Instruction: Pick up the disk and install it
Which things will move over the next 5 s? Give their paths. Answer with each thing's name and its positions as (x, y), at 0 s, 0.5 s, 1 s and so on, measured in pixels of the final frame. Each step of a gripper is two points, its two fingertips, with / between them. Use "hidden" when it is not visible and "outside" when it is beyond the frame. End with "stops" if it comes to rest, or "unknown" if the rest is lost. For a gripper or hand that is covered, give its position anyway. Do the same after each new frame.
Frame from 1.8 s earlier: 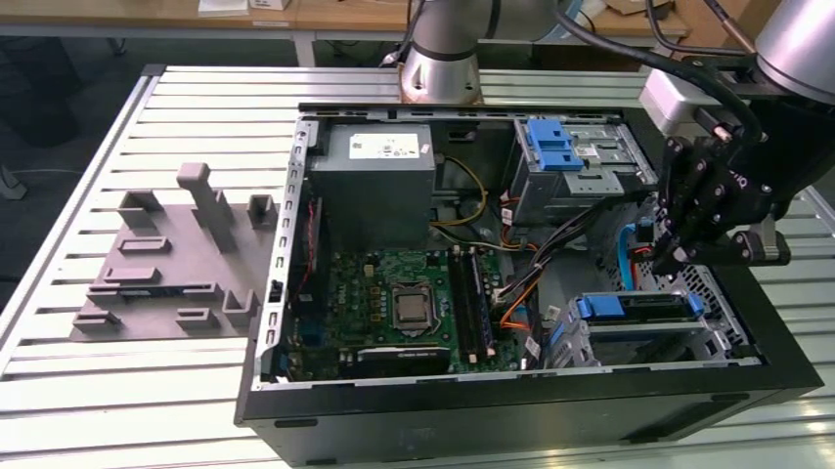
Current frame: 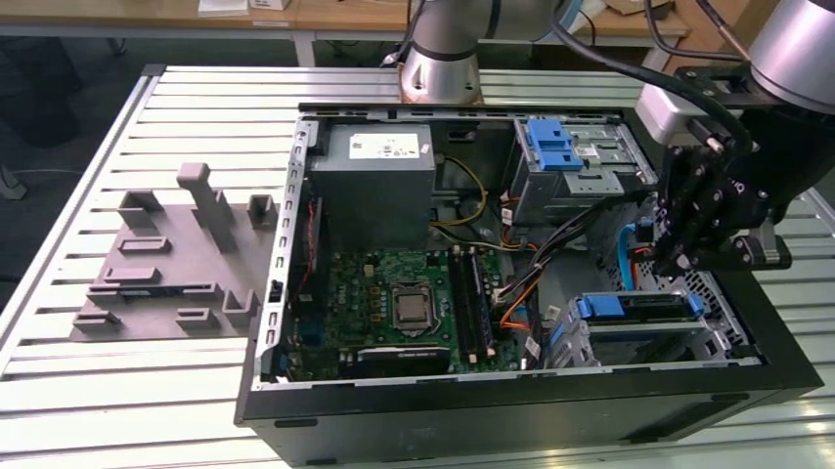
gripper: (662, 258)/(669, 272) (663, 259)/(669, 272) (664, 263)/(667, 269) (665, 263)/(668, 269) (666, 263)/(669, 269) (666, 268)/(670, 274) (668, 273)/(671, 279) (670, 279)/(673, 286) (669, 282)/(672, 288) stops

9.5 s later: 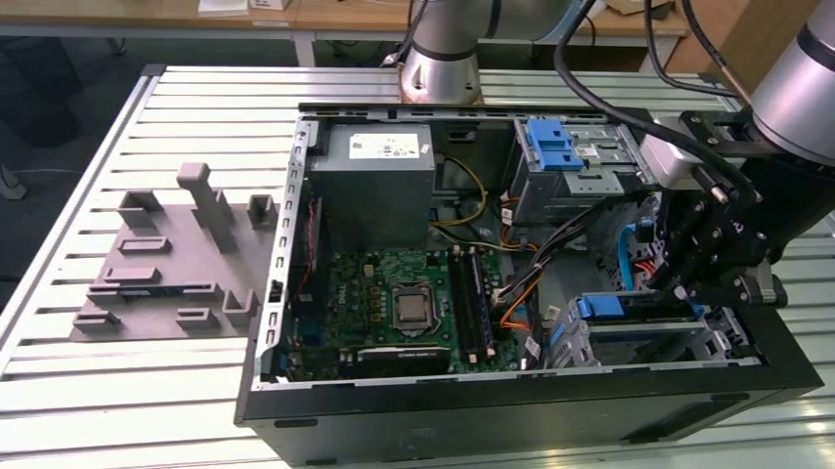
gripper: (660, 286)/(667, 300) (665, 281)/(672, 295) (669, 283)/(672, 289) (670, 285)/(671, 286) (670, 285)/(670, 286) (670, 285)/(670, 286) (668, 285)/(668, 286) (661, 286)/(661, 286) (654, 286)/(655, 287) stops

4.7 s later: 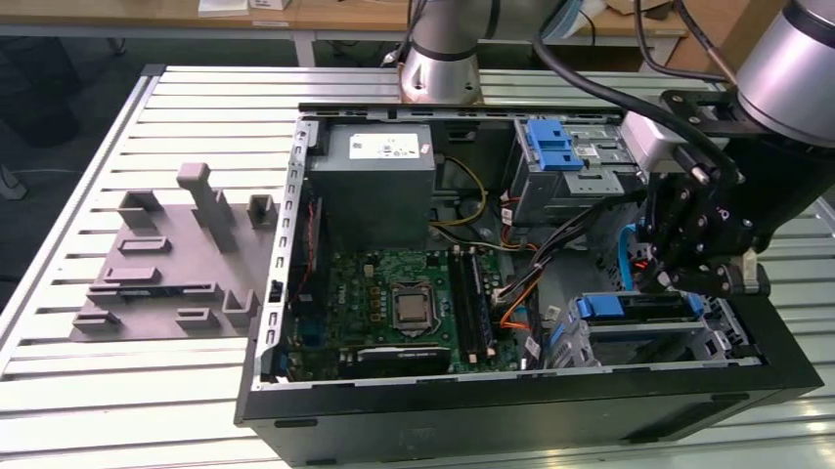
gripper: (649, 286)/(650, 286) (652, 282)/(652, 283) (661, 272)/(661, 272) (661, 272)/(661, 272) (661, 272)/(661, 272) (661, 272)/(661, 272) (664, 268)/(664, 269) (661, 267)/(662, 268) (661, 267)/(661, 267) (663, 263)/(663, 264) (666, 259)/(666, 259)

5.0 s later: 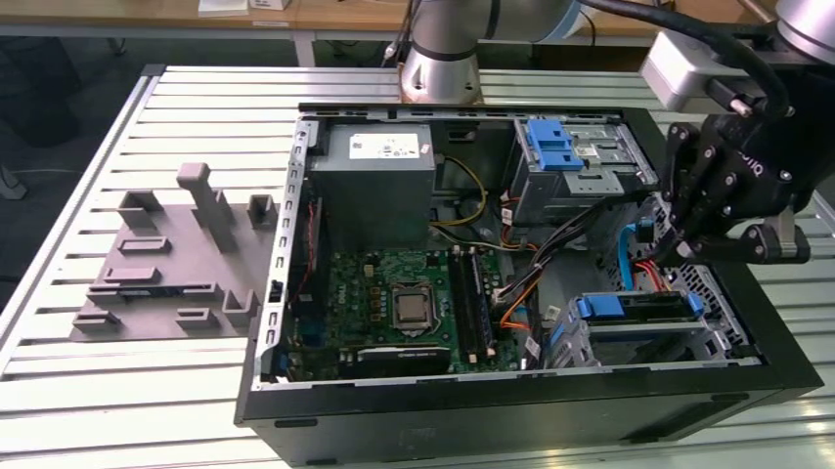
gripper: (666, 259)/(666, 259) (668, 255)/(668, 255) (666, 252)/(666, 252) (661, 246)/(661, 247) (654, 239)/(654, 239) (648, 229)/(648, 229) (646, 221)/(646, 222) (646, 218)/(646, 219) (646, 218)/(646, 219) (644, 217)/(648, 223) (642, 215)/(650, 229)

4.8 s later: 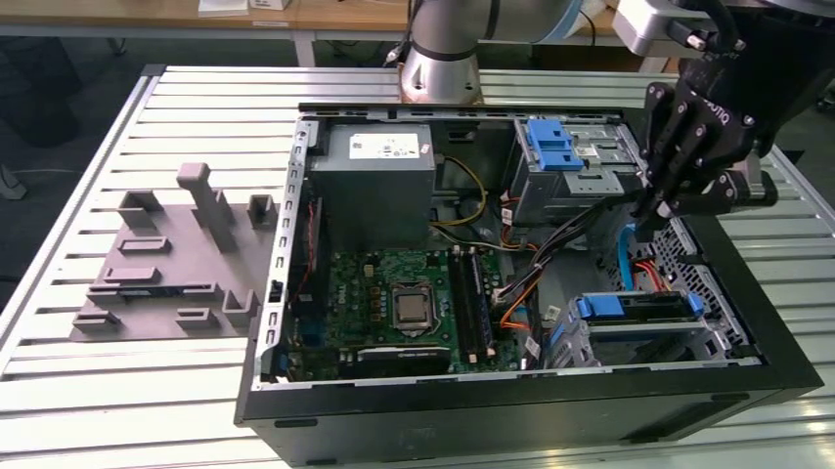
gripper: (644, 217)/(648, 225) (642, 216)/(649, 230) (642, 221)/(649, 235) (641, 226)/(648, 240) (639, 231)/(646, 245) (637, 236)/(644, 250) (636, 243)/(643, 257) (636, 251)/(643, 265) (637, 261)/(644, 275) (638, 268)/(645, 282) (639, 273)/(646, 288)

